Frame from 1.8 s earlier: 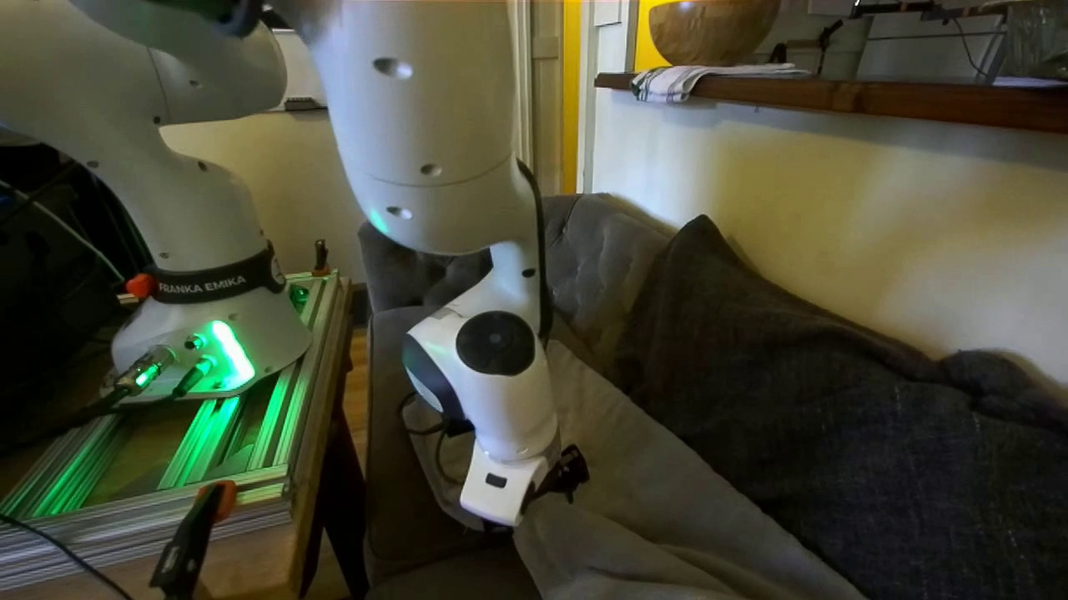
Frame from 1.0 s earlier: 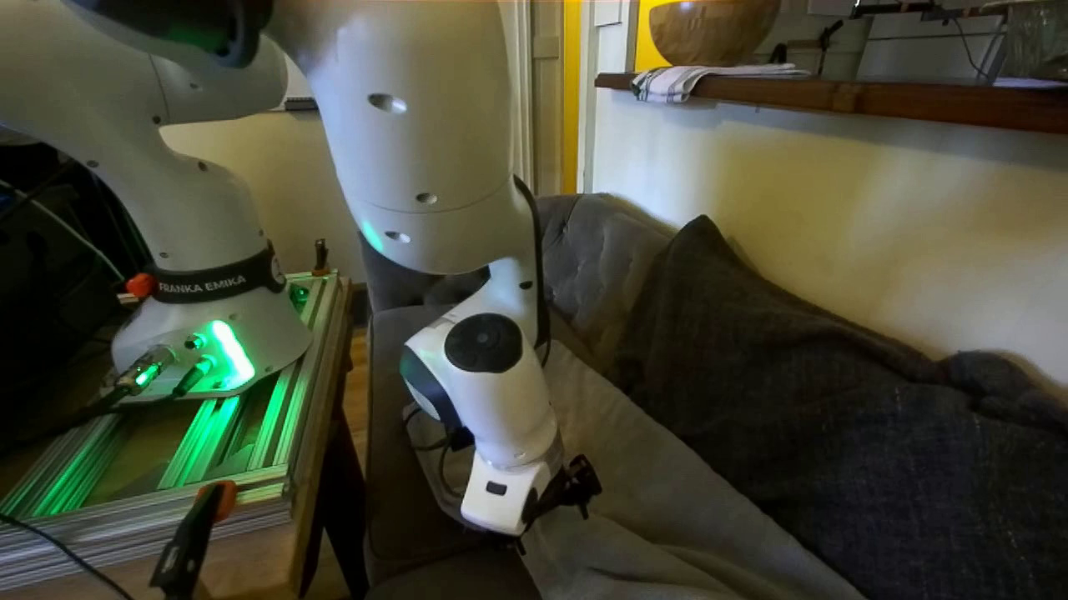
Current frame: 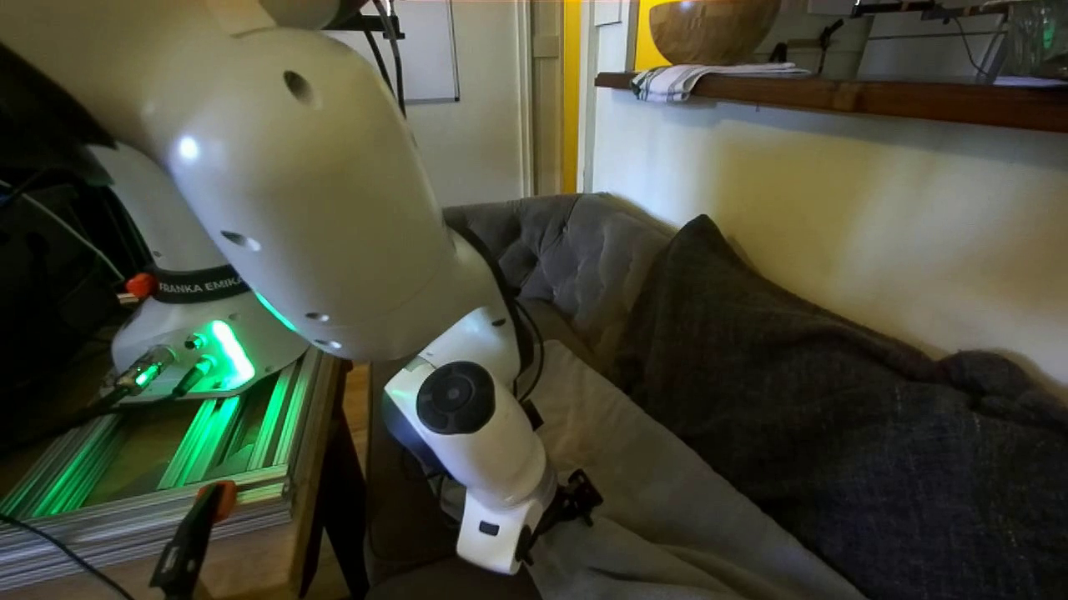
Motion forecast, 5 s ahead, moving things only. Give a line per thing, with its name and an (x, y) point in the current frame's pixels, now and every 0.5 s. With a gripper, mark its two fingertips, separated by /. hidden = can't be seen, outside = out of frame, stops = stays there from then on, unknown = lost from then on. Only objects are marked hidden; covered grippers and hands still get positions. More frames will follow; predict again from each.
gripper: (531, 557)/(584, 521) (514, 582)/(571, 550) outside/(566, 570) outside/(588, 567) outside/(593, 570) outside/(589, 588) outside/(588, 592) (574, 593)/(583, 583) (563, 562)/(572, 552) (566, 518)/(575, 508) (579, 483)/(587, 474)

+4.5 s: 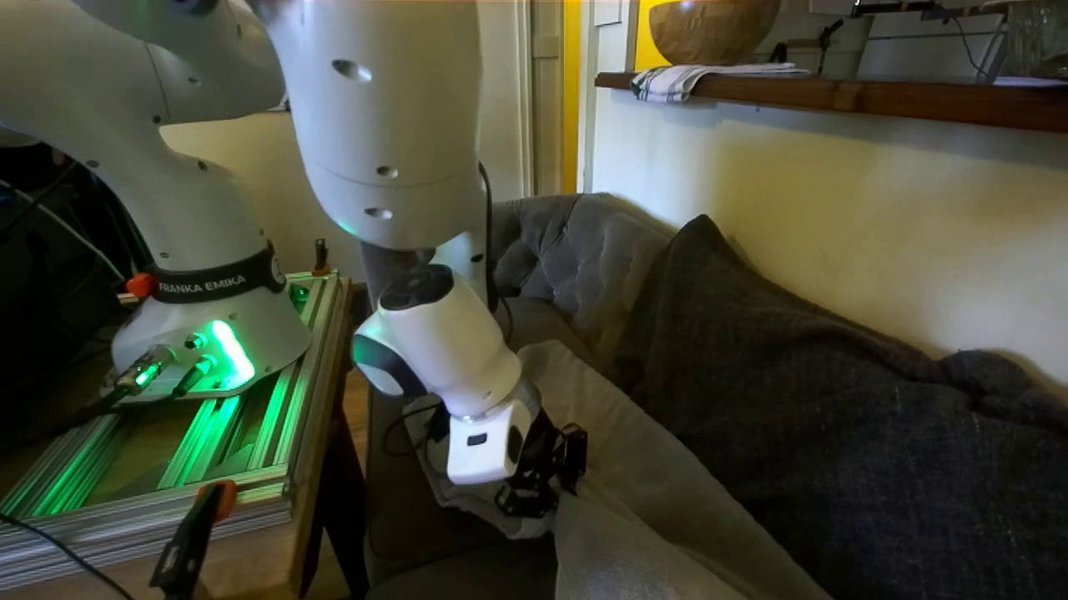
gripper: (567, 515)/(576, 505) (579, 482)/(588, 472) (582, 473)/(590, 463) (565, 493)/(579, 479) (534, 511)/(571, 482) (510, 523)/(568, 483) (501, 520)/(556, 483) (522, 535)/(569, 489) (526, 546)/(570, 499) (548, 524)/(585, 472) (523, 562)/(573, 516)

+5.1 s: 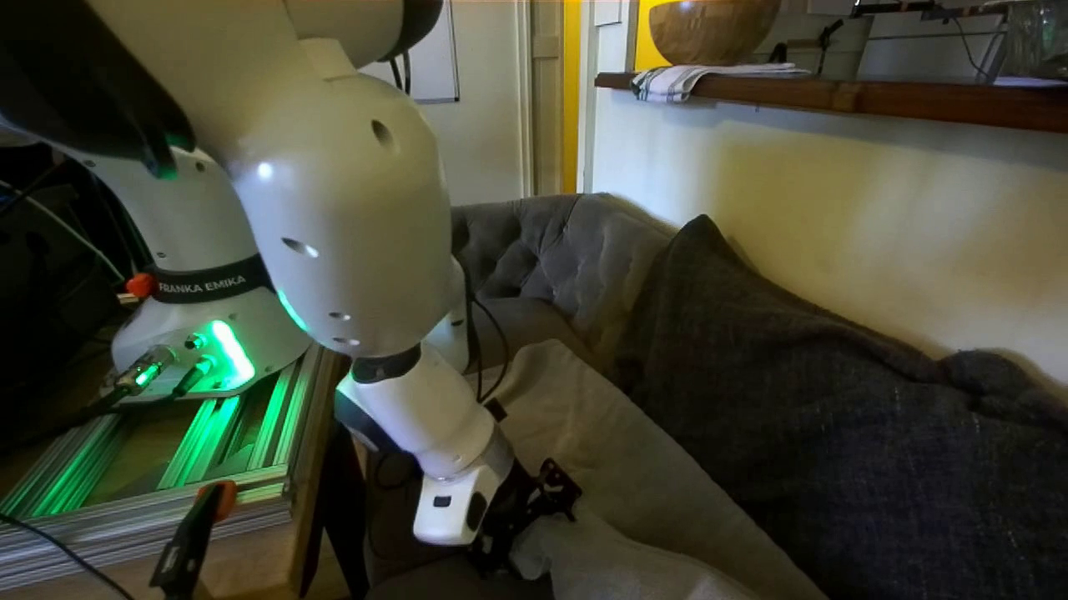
light grey towel: (614, 502) (612, 502) (612, 502) (612, 500) (611, 499) (604, 496) (624, 471) (641, 459) (662, 447) (687, 432) (684, 445)
gripper: (521, 570)/(572, 524) (509, 547)/(559, 506) (514, 525)/(562, 483) (529, 514)/(560, 483) (541, 494)/(547, 487) (561, 447)/(564, 443) (661, 322)/(662, 317) (699, 272)/(700, 267) (761, 238)/(761, 233) (849, 209)/(848, 205) (838, 257)/(835, 245)

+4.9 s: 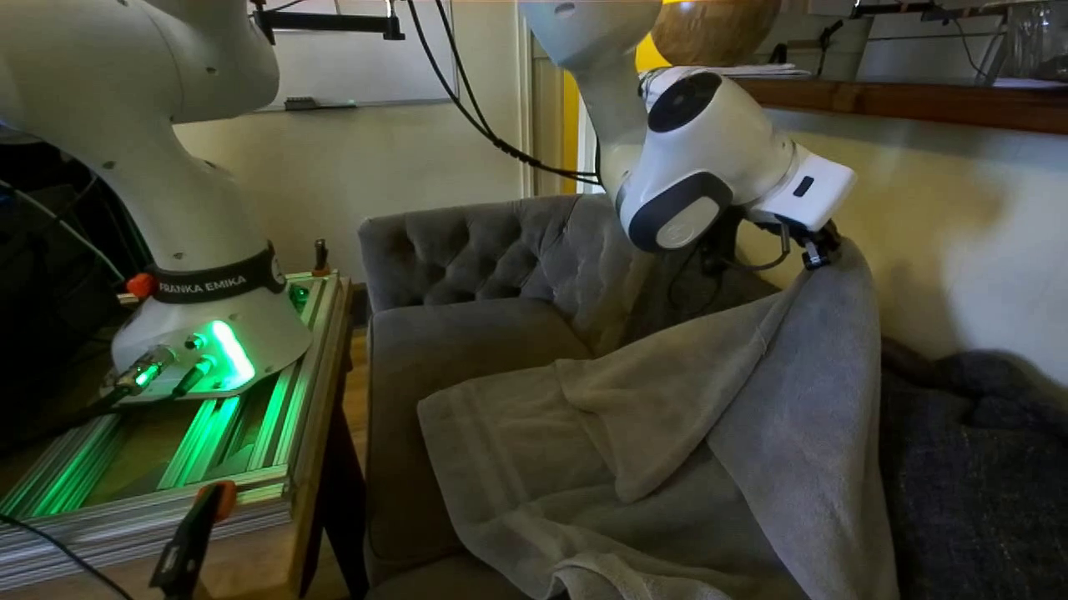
light grey towel: (684, 443) (679, 453) (671, 462) stops
gripper: (839, 254)/(837, 246) (839, 285)/(829, 249) (785, 359)/(779, 301) (726, 321)/(728, 264) (682, 376)/(695, 320) (644, 413)/(664, 357) (640, 451)/(657, 395) (628, 470)/(638, 416) (626, 493)/(634, 438) (639, 488)/(643, 433) (638, 506)/(640, 449)

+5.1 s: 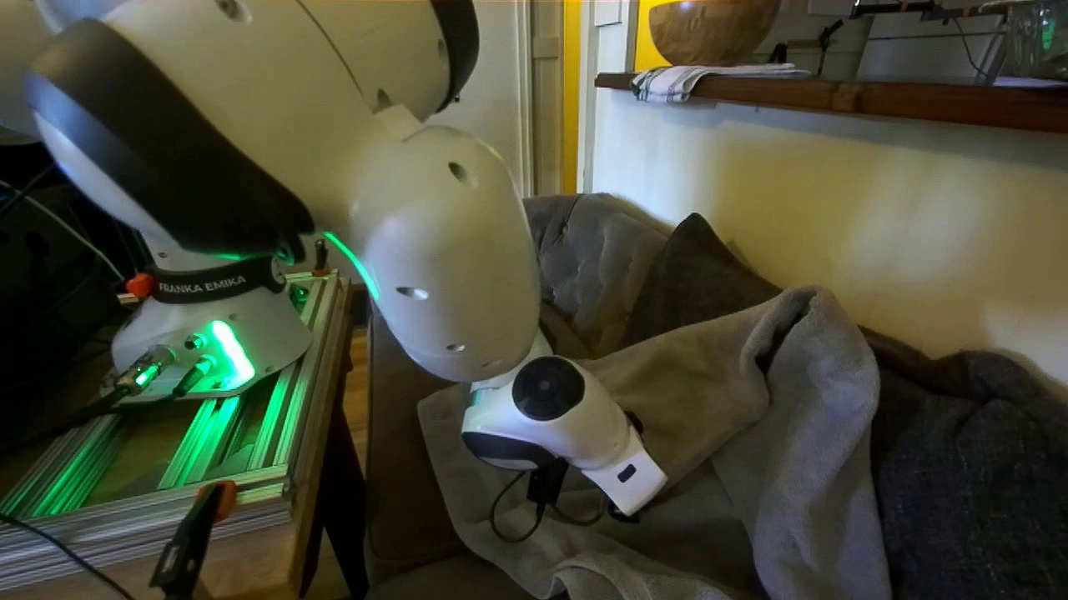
light grey towel: (673, 460) (673, 460) (673, 460) (673, 459) (671, 450) (669, 441) stops
gripper: (638, 506)/(640, 455) (644, 505)/(644, 466) (638, 482)/(639, 471) (612, 380)/(611, 377) (611, 239)/(610, 236) (615, 213)/(614, 210) (636, 205)/(635, 203) (692, 200)/(690, 198) (725, 228)/(704, 225) (757, 208)/(710, 214) (786, 223)/(733, 227)

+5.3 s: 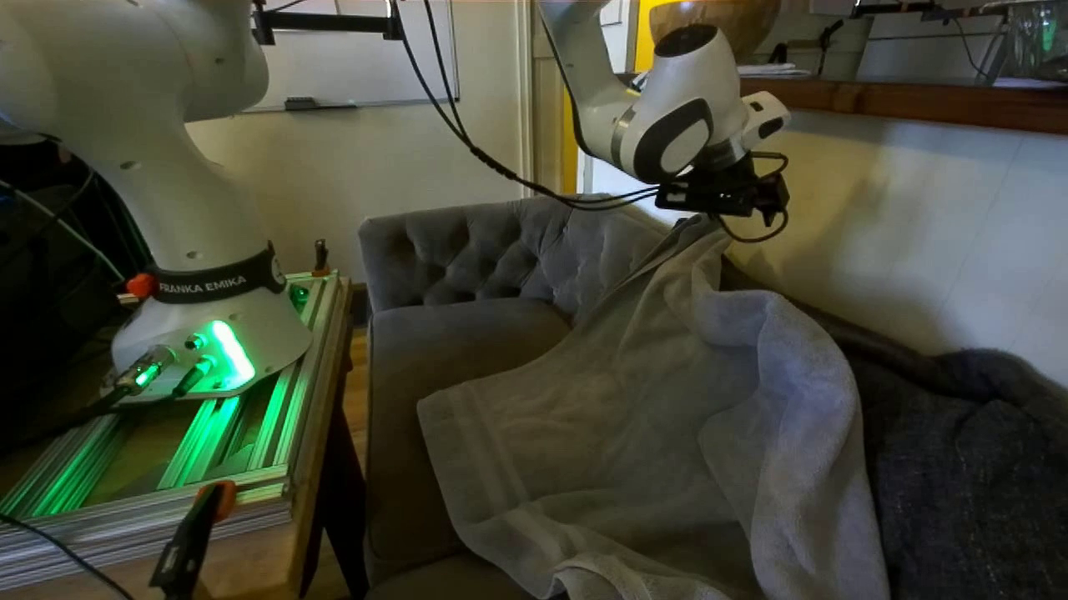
gripper: (766, 221)/(715, 217) (708, 235)/(668, 217) (625, 273)/(603, 248) (622, 264)/(608, 239) (648, 299)/(629, 270) (705, 370)/(672, 339) (702, 380)/(672, 349) (718, 402)/(689, 369) (734, 440)/(708, 403) (738, 456)/(725, 429) (747, 450)/(745, 446)

